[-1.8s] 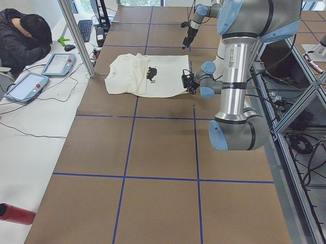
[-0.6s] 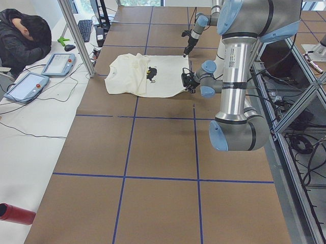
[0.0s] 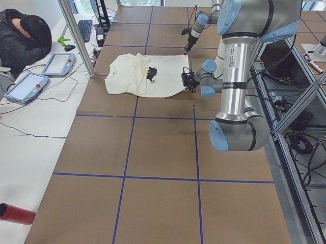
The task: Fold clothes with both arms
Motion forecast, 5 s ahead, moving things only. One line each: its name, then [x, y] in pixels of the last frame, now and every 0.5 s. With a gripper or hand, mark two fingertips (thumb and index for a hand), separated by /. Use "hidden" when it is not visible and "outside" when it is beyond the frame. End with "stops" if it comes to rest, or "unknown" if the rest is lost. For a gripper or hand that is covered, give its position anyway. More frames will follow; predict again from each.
cream T-shirt: [148, 75] [156, 73] [161, 71] [157, 73] [155, 74] [153, 75] stops
robot's left gripper: [186, 89]/[186, 89] [193, 75]/[193, 75] [196, 63]/[196, 63] [168, 65]/[168, 65] [145, 73]/[145, 73] [134, 84]/[134, 84] [133, 90]/[133, 90] [139, 87]/[140, 82] [154, 92]/[157, 82] [166, 98]/[167, 90] [169, 98]/[169, 93]
robot's right gripper: [185, 55]/[185, 55] [192, 39]/[192, 39] [191, 27]/[192, 27] [172, 30]/[172, 30] [152, 37]/[152, 36] [145, 47]/[145, 47] [144, 51]/[144, 51] [142, 49]/[144, 47] [142, 48]/[145, 43] stops

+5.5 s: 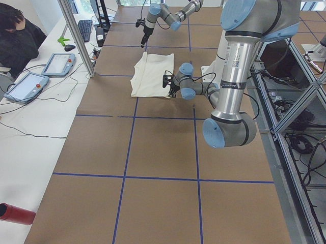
cream T-shirt: [153, 76] [152, 76] [150, 78] [146, 83] [141, 84] [136, 85] stops
robot's left gripper: [169, 97]/[169, 93] [169, 96]/[169, 95] [158, 99]/[158, 99] [135, 105]/[135, 105] [114, 101]/[114, 101] [105, 99]/[105, 99] [107, 97]/[110, 90] [110, 95]/[114, 86] stops
robot's right gripper: [142, 47]/[146, 42] [142, 47]/[146, 42] [142, 48]/[146, 43] [142, 47]/[146, 42] [143, 47]/[146, 42] [144, 48]/[148, 43] [144, 55]/[148, 51] [142, 66]/[146, 63] [145, 70]/[148, 67] [147, 71]/[150, 69] [148, 71]/[149, 71]

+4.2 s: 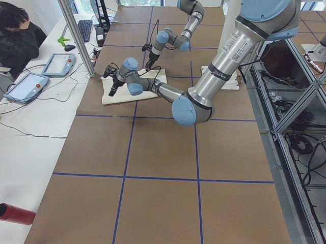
cream T-shirt: [134, 86] [134, 86] [135, 86] [143, 79] [147, 76] [148, 75] stops
robot's left gripper: [110, 95]/[114, 86] [111, 96]/[115, 86] [113, 96]/[117, 86] [115, 95]/[119, 85] [121, 93]/[125, 83] [136, 88]/[139, 78] [140, 88]/[143, 78] stops
robot's right gripper: [147, 71]/[149, 68] [148, 72]/[150, 70] [149, 71]/[149, 71] [155, 64]/[155, 64] [164, 59]/[165, 58] [167, 57]/[169, 53] [174, 60]/[173, 53] [179, 62]/[175, 55] [181, 64]/[178, 59] [178, 62]/[178, 62] [175, 60]/[175, 60]

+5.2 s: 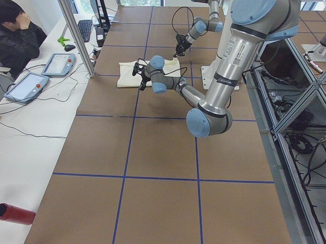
person's hand: [16, 19]/[19, 14] [16, 19]/[19, 14] [16, 19]/[19, 14] [17, 19]/[20, 14] [18, 19]/[21, 14] [18, 19]/[21, 14] [17, 19]/[20, 13] [15, 18]/[17, 13] [12, 18]/[13, 12] [7, 19]/[9, 13] [5, 20]/[7, 14]
robot's left gripper: [140, 88]/[143, 78] [140, 88]/[143, 78] [141, 88]/[144, 78] [148, 84]/[150, 72] [170, 82]/[168, 71] [180, 83]/[177, 76] [184, 82]/[181, 75] stops
robot's right gripper: [174, 57]/[174, 57] [177, 54]/[177, 54] [178, 57]/[178, 53] [175, 53]/[175, 50] [168, 45]/[170, 44] [166, 43]/[168, 43] stops

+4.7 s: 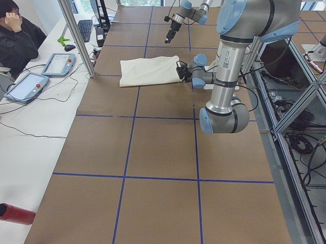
robot's left gripper: [183, 80]/[181, 75] [183, 80]/[181, 75] [182, 79]/[181, 76] [182, 77]/[181, 77] [181, 75]/[181, 75] [181, 75]/[181, 75] [181, 75]/[181, 75] [181, 75]/[181, 74] [181, 75]/[181, 75] [181, 75]/[181, 74] [180, 71]/[180, 71]
robot's right gripper: [165, 43]/[168, 43] [165, 43]/[168, 43] [165, 44]/[168, 43] [165, 45]/[169, 45] [166, 50]/[171, 50] [172, 57]/[177, 56] [175, 62]/[181, 60] [174, 64]/[180, 62] [175, 65]/[180, 63] [176, 65]/[177, 65] [175, 62]/[176, 62]

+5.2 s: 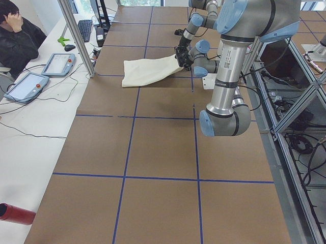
cream T-shirt: [152, 70] [157, 71] [162, 72] [161, 73] [157, 74] [155, 75] stops
robot's left gripper: [182, 66]/[182, 66] [186, 57]/[186, 57] [185, 58]/[185, 58] [171, 61]/[171, 61] [161, 65]/[161, 65] [151, 72]/[151, 72] [149, 77]/[149, 77] [148, 78]/[148, 78] [145, 78]/[146, 71] [142, 79]/[144, 69] [142, 80]/[144, 70]
robot's right gripper: [175, 58]/[176, 58] [183, 48]/[183, 48] [180, 50]/[181, 50] [165, 54]/[165, 54] [155, 61]/[155, 61] [150, 65]/[150, 65] [149, 65]/[149, 65] [148, 66]/[149, 66] [146, 67]/[150, 64] [150, 68]/[153, 64] [156, 69]/[157, 65]

